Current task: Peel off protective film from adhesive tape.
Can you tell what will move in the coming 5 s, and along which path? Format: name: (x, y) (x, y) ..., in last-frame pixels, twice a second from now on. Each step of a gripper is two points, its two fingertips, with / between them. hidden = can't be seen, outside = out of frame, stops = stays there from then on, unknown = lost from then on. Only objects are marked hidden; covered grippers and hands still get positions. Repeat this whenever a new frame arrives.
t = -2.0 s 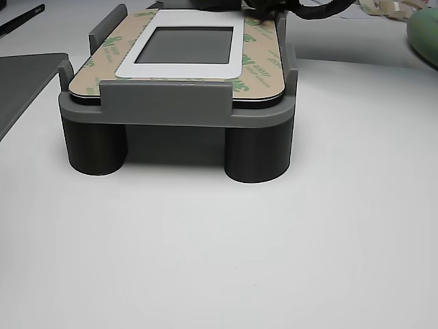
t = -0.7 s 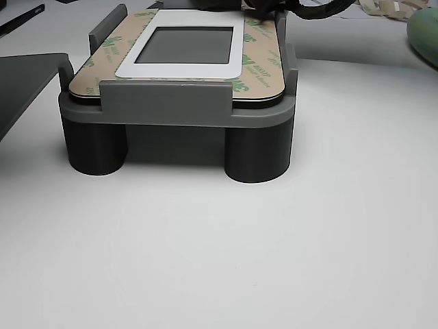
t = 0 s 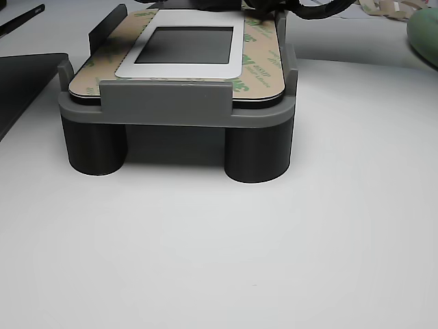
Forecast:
left gripper: outside outside (144, 18)/(160, 17) (152, 17)/(168, 17) (160, 17)/(175, 17) (165, 17)/(180, 17) stops

